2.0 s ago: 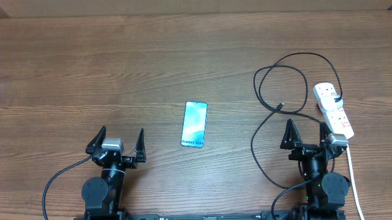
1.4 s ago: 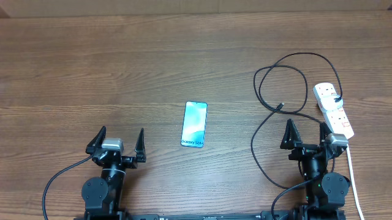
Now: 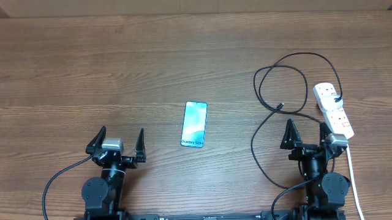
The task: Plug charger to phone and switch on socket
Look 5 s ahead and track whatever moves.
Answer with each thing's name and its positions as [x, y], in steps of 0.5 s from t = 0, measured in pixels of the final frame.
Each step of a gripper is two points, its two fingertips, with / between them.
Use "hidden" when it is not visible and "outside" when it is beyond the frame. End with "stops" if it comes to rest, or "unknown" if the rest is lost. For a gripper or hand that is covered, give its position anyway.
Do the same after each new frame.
robot's left gripper: [106, 128]/[139, 130] [106, 128]/[139, 130] [106, 128]/[139, 130] [105, 129]/[138, 130] [102, 124]/[137, 125] [115, 83]/[149, 86] [172, 78]/[205, 90] [178, 105]/[207, 113] [176, 117]/[204, 122] [177, 123]/[204, 127] [179, 123]/[206, 125]

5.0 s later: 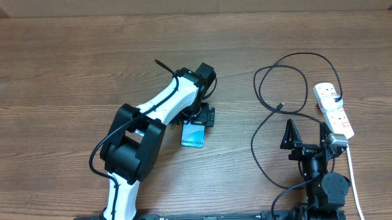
Galaxy smartphone with blue screen: [194, 125] [194, 125] [192, 125] [191, 125] [190, 123] [189, 117] [184, 110] [179, 102] [180, 95] [179, 93] [177, 91]
robot's left gripper: [179, 123]/[206, 125] [178, 125]/[205, 125] [181, 126]/[200, 126] [181, 127]/[199, 126] [179, 126]/[196, 123] [181, 118]/[198, 115] [173, 110]/[192, 107] [171, 107]/[189, 99] [174, 101]/[188, 88] [174, 100]/[188, 88] [169, 97]/[184, 86]
robot's right gripper: [291, 121]/[321, 124] [291, 121]/[321, 124] [291, 121]/[321, 124] [291, 121]/[321, 124] [291, 121]/[321, 124] [291, 121]/[321, 124] [291, 121]/[321, 124] [291, 121]/[321, 124] [291, 121]/[321, 124] [291, 121]/[321, 124] [265, 134]/[273, 132]

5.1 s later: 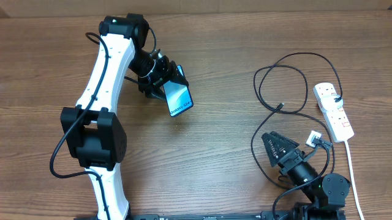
Galaxy smartphone with blue screen: [176, 91] [179, 91] [184, 87] [188, 76] [190, 66] [195, 67] [205, 71] [204, 72] [203, 73] [202, 75] [194, 77]
robot's left gripper: [169, 97]/[184, 86] [169, 96]/[184, 86] [178, 97]/[191, 84] [181, 79]/[193, 66] [183, 73]/[194, 58] [188, 75]/[199, 61] [197, 80]/[210, 66] [197, 80]/[209, 66] [195, 80]/[208, 66] [193, 81]/[209, 64] [173, 68]/[193, 47]
robot's right gripper: [264, 135]/[271, 133] [267, 134]/[282, 143] [268, 130]/[285, 147] [238, 104]/[256, 111] [193, 96]/[213, 92] [189, 82]/[208, 81] [195, 76]/[207, 76] [200, 76]/[206, 76] [202, 77]/[204, 78] [204, 79]/[204, 79] [200, 83]/[200, 83]

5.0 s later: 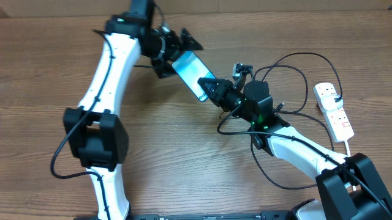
Galaxy smartphone with blue screen: [195, 76] [180, 100] [178, 103] [178, 107] [179, 111] [175, 108] [176, 107] [176, 107] [175, 105] [169, 110] [163, 122]
robot's left gripper: [177, 69]/[197, 48] [81, 74]/[109, 49] [12, 154]/[51, 118] [59, 164]/[80, 127] [139, 135]/[143, 104] [167, 116]/[170, 87] [171, 108]/[172, 95] [170, 105]/[170, 98] [170, 102]/[170, 101] [158, 99]/[158, 99] [155, 120]/[155, 120]
robot's right gripper: [200, 82]/[200, 82] [188, 103]/[188, 103] [188, 105]/[188, 106] [188, 109]/[188, 109] [189, 113]/[189, 113] [182, 110]/[182, 110] [182, 108]/[182, 108] [181, 108]/[181, 108] [182, 107]/[182, 108] [183, 104]/[187, 133] [198, 105]/[214, 119]

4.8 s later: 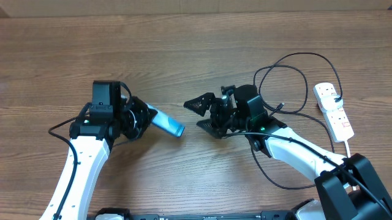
Galaxy smartphone with blue screen: [161, 120] [167, 125] [169, 124] [170, 123] [172, 115] [176, 100] [175, 88] [171, 90] [179, 94] stops
black charger cable plug: [280, 106] hidden hidden hidden hidden hidden hidden [221, 131] [207, 131] [202, 130] [201, 127]
robot's left gripper: [154, 116]/[154, 116] [162, 119]/[162, 119] [164, 117]/[164, 117] [164, 116]/[164, 116] [168, 106]/[168, 106] [175, 93]/[175, 93] [176, 80]/[176, 80] [172, 82]/[172, 82] [179, 85]/[179, 85] [184, 87]/[184, 87] [184, 85]/[184, 85]
robot's right gripper: [187, 105]/[199, 121] [232, 96]/[255, 111] [276, 98]/[294, 112] [270, 108]/[284, 118] [270, 111]/[280, 118] [272, 115]/[272, 115] [254, 117]/[254, 117] [227, 145]/[227, 145] [208, 150]/[208, 150] [210, 141]/[210, 141] [207, 140]/[207, 140]

